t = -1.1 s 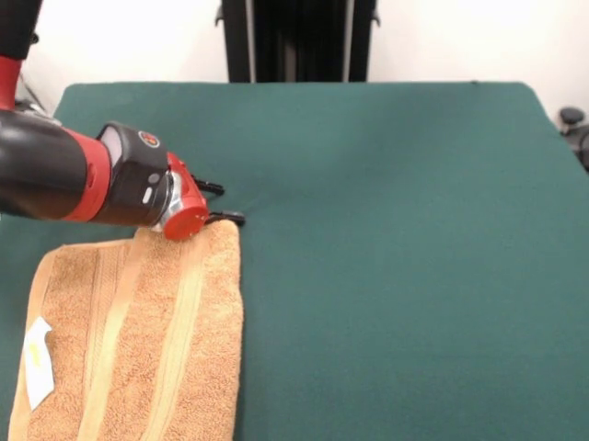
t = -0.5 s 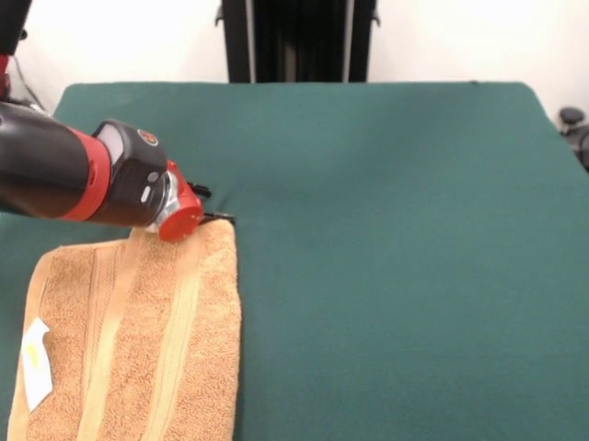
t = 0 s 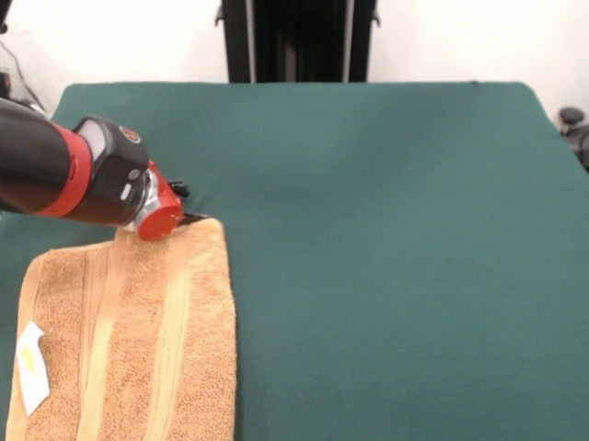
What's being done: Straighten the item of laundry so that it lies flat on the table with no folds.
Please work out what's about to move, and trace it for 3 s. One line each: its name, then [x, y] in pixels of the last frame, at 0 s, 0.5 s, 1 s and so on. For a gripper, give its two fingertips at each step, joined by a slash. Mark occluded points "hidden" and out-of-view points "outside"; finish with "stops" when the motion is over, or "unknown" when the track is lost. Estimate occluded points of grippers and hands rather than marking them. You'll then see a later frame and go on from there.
robot gripper: [188, 194]/[212, 220] [175, 197]/[201, 223] [161, 198]/[183, 225] [155, 198]/[177, 226] [153, 198]/[176, 226] [152, 199]/[175, 226] [148, 200]/[170, 227]

